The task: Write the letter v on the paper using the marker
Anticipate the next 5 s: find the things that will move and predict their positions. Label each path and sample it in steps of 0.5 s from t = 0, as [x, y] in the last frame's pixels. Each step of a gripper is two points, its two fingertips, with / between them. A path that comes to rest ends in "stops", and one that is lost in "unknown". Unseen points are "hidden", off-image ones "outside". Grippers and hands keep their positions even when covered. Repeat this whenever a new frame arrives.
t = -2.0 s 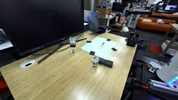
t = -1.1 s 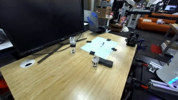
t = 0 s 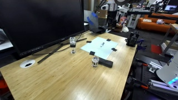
black and white marker: [102, 44] [102, 44] [102, 44] [102, 44] [102, 44] [102, 44] [102, 44] [103, 43] [104, 41] [106, 36] [108, 39]
gripper: [108, 27]/[112, 30] [105, 37]/[111, 39] [104, 38]/[109, 40] [103, 39]/[109, 42] [101, 42]/[106, 44] [99, 42]/[105, 45] [99, 43]/[104, 45] [101, 43]/[103, 44] [103, 43]/[104, 43] [107, 35]/[108, 36] [109, 38]/[110, 39]

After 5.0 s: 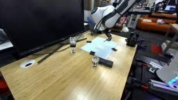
black and white marker: [108, 39] [108, 41] [108, 41] [109, 40] [109, 40] [105, 41] [105, 41] [104, 42] [102, 42] [103, 42] [104, 42]
gripper: [109, 38]/[110, 39] [109, 40]/[110, 41] [109, 41]/[110, 42] [112, 40]/[113, 41] [109, 40]/[110, 41] [106, 40]/[107, 41] [107, 40]/[107, 41] [105, 41]/[106, 42] [103, 41]/[104, 42] [104, 41]/[104, 42] [106, 41]/[106, 42]

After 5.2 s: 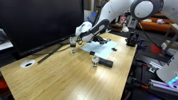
black and white marker: [105, 42] [105, 42] [104, 42] [103, 42] [103, 41] [101, 41] [95, 41] [92, 43] [92, 44] stops
gripper: [106, 42]/[106, 43] [106, 42]/[106, 43] [106, 42]/[106, 42] [105, 41]/[106, 42] [105, 41]/[106, 41] [104, 41]/[104, 41] [98, 39]/[98, 39] [93, 43]/[93, 44] stops

